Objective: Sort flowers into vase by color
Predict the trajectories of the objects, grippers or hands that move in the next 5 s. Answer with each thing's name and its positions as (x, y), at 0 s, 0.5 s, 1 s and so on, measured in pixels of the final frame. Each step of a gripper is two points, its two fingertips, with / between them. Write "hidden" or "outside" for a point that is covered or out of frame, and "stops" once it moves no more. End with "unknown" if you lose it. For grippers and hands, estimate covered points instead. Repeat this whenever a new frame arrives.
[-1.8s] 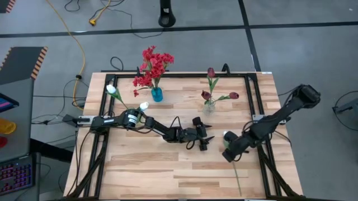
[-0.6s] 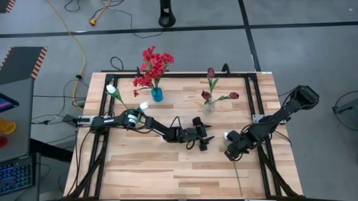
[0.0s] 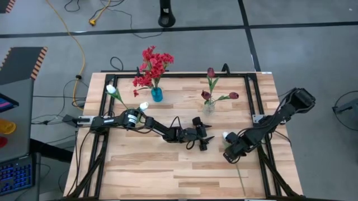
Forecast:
white tulip: (233, 158) (234, 159) (232, 157) (208, 150) (192, 132) (191, 129) (191, 126) (190, 125) (189, 125) (182, 124) (155, 117)
robot's left gripper: (212, 127)/(214, 136) (212, 126)/(214, 135) (212, 129)/(214, 139) (196, 129)/(197, 140) (178, 130)/(181, 142) (180, 123)/(185, 135) (187, 122)/(191, 134) (190, 122)/(192, 129) (191, 124)/(191, 125) (187, 125)/(187, 125) (156, 115)/(156, 115)
robot's right gripper: (232, 156)/(237, 153) (232, 156)/(233, 155) (228, 155)/(228, 154) (205, 147)/(205, 147) (190, 133)/(190, 132) (189, 131)/(189, 130) (189, 128)/(189, 127) (187, 127)/(187, 126) (187, 128)/(187, 126) (186, 127)/(187, 121) (199, 127)/(199, 116)

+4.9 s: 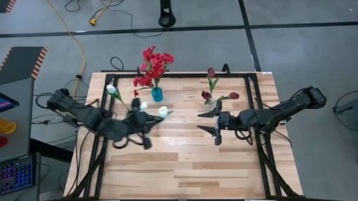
white tulip: (161, 119) (131, 107) (123, 103) (119, 98) (117, 96) (118, 99) (120, 103) (129, 109) (133, 111) stops
robot's left gripper: (165, 118)/(165, 118) (133, 105)/(133, 105) (127, 100)/(127, 100) (122, 95)/(122, 95) (118, 91)/(118, 91) (120, 95)/(120, 95) (121, 99)/(122, 101) (118, 111)/(121, 116) (134, 129)/(134, 130) (149, 140)/(149, 140) (146, 130)/(146, 130)
robot's right gripper: (197, 126)/(197, 116) (199, 127)/(200, 117) (199, 128)/(200, 118) (199, 128)/(200, 118) (199, 128)/(200, 118) (199, 128)/(200, 118) (199, 128)/(200, 118) (199, 127)/(200, 117) (209, 123)/(209, 117) (210, 124)/(210, 123) (212, 127)/(212, 126)

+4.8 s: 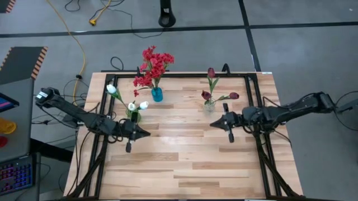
robot's left gripper: (151, 135)/(151, 135) (139, 122)/(139, 122) (137, 118)/(137, 118) (139, 119)/(139, 119) stops
robot's right gripper: (210, 125)/(210, 124) (217, 124)/(216, 124) (221, 120)/(221, 119) (222, 121)/(222, 120) stops

